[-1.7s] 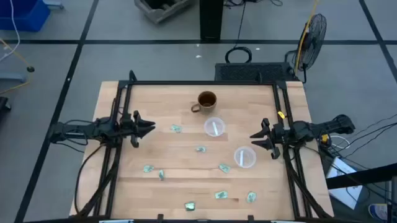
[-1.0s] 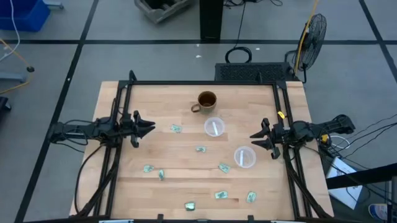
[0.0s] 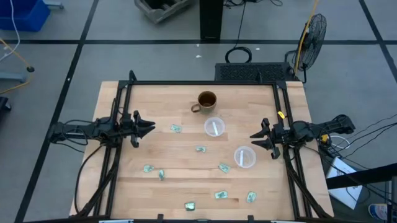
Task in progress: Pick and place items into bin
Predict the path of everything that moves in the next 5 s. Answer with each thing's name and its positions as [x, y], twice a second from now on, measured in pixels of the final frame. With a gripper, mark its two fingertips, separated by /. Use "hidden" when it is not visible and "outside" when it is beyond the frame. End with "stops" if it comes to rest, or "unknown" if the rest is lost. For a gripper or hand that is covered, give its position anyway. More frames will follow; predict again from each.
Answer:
robot's left gripper: [155, 124]/[155, 127] [155, 124]/[155, 127] [155, 124]/[155, 127] [155, 124]/[155, 127] [155, 124]/[155, 127] [155, 124]/[155, 127] [154, 119]/[155, 123] [154, 119]/[154, 122] [152, 113]/[153, 116] [150, 111]/[151, 114] [156, 118]/[157, 121]
robot's right gripper: [251, 142]/[250, 138] [251, 142]/[250, 138] [251, 142]/[250, 138] [251, 142]/[250, 138] [251, 142]/[250, 138] [251, 142]/[250, 138] [251, 142]/[250, 138] [252, 141]/[251, 137] [252, 137]/[251, 132] [244, 128]/[245, 123] [244, 161]/[242, 156]

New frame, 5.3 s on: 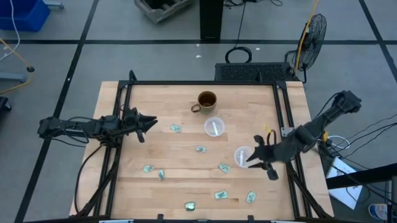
green wrapped candy: [251, 197] [251, 197] [251, 197] [251, 197] [250, 197] [245, 186] [243, 162] hidden hidden hidden [241, 155]
robot's left gripper: [157, 118]/[158, 121] [157, 118]/[158, 121] [157, 118]/[158, 121] [157, 118]/[158, 121] [157, 118]/[158, 121] [157, 118]/[158, 121] [157, 118]/[158, 121] [157, 118]/[158, 121] [157, 119]/[158, 122] [160, 121]/[162, 123] [172, 117]/[174, 121]
robot's right gripper: [249, 168]/[247, 163] [257, 190]/[257, 186] [253, 196]/[252, 191] [250, 196]/[249, 192] [251, 191]/[250, 188] [243, 183]/[243, 183] [241, 154]/[241, 154] [243, 155]/[243, 155] [242, 156]/[242, 153] [240, 155]/[240, 151] [238, 132]/[239, 128]

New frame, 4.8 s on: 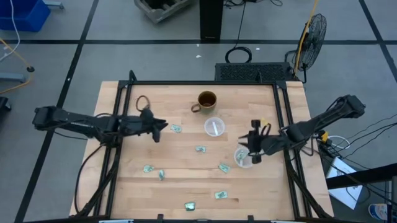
green wrapped candy: [176, 128] [176, 128] [178, 128] [188, 129] [197, 129] hidden hidden hidden [213, 131] stops
robot's left gripper: [167, 121]/[169, 124] [172, 119]/[175, 122] [177, 129]/[178, 133] [178, 129]/[179, 131] [195, 131]/[195, 131] [214, 131]/[214, 131] [215, 126]/[215, 127] [214, 127]/[214, 128] [214, 125]/[214, 129] [199, 125]/[200, 131] [168, 146]/[169, 152]
robot's right gripper: [238, 141]/[238, 137] [239, 129]/[240, 126] [239, 129]/[240, 125] [239, 129]/[241, 125] [239, 129]/[241, 125] [239, 125]/[240, 121] [239, 125]/[241, 121] [239, 125]/[241, 121] [239, 125]/[241, 121] [239, 126]/[241, 123] [238, 130]/[239, 126]

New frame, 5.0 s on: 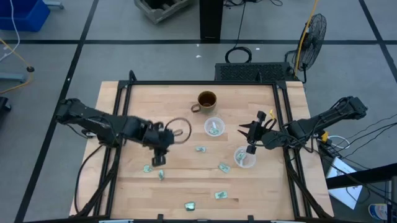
green wrapped candy: [148, 168] hidden hidden hidden hidden hidden hidden hidden [206, 125] [211, 128] [212, 130]
robot's left gripper: [168, 146]/[169, 152] [152, 166]/[153, 171] [152, 162]/[153, 167] [152, 164]/[153, 168] [153, 164]/[153, 169] [152, 165]/[152, 167] [161, 158]/[162, 158] [194, 132]/[194, 132] [213, 122]/[213, 122] [213, 124]/[213, 124] [212, 123]/[212, 126]

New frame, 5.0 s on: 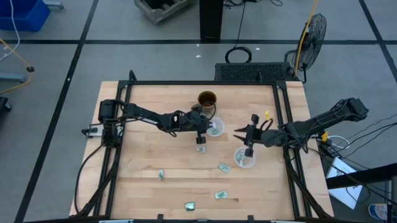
green wrapped candy: [224, 168] [224, 168] [224, 168] [224, 168] [224, 168] [224, 168] [225, 166] [227, 162] [231, 160] [237, 160] [243, 160]
robot's left gripper: [212, 123]/[212, 126] [214, 122]/[214, 125] [217, 116]/[218, 119] [205, 117]/[205, 120] [188, 134]/[188, 138] stops
robot's right gripper: [233, 135]/[234, 131] [225, 153]/[225, 147] [223, 160]/[223, 153] [224, 166]/[224, 160] [223, 166]/[224, 160] [225, 168]/[225, 162] [225, 167]/[225, 164] [222, 165]/[222, 165] [248, 153]/[248, 153] [251, 157]/[251, 157] [250, 157]/[250, 157]

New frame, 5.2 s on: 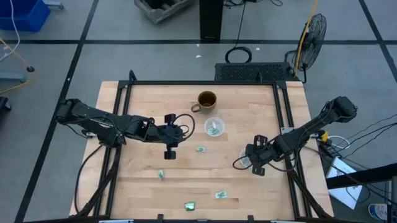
green wrapped candy: [201, 149] [201, 149] [201, 149] [201, 149] [201, 149] [202, 147] [208, 135] [213, 126] stops
robot's left gripper: [185, 135]/[185, 139] [185, 135]/[186, 139] [192, 144]/[192, 148] [196, 147]/[196, 150] [197, 147]/[196, 151] [199, 147]/[198, 150] [207, 135]/[207, 135] [211, 125]/[211, 125] [211, 124]/[211, 127] [203, 126]/[203, 131] [176, 157]/[176, 162]
robot's right gripper: [250, 159]/[250, 157] [249, 162]/[250, 157] [242, 149]/[243, 145] [236, 145]/[236, 141] [235, 145]/[236, 141] [235, 145]/[235, 141] [235, 145]/[235, 141] [234, 146]/[234, 142] stops

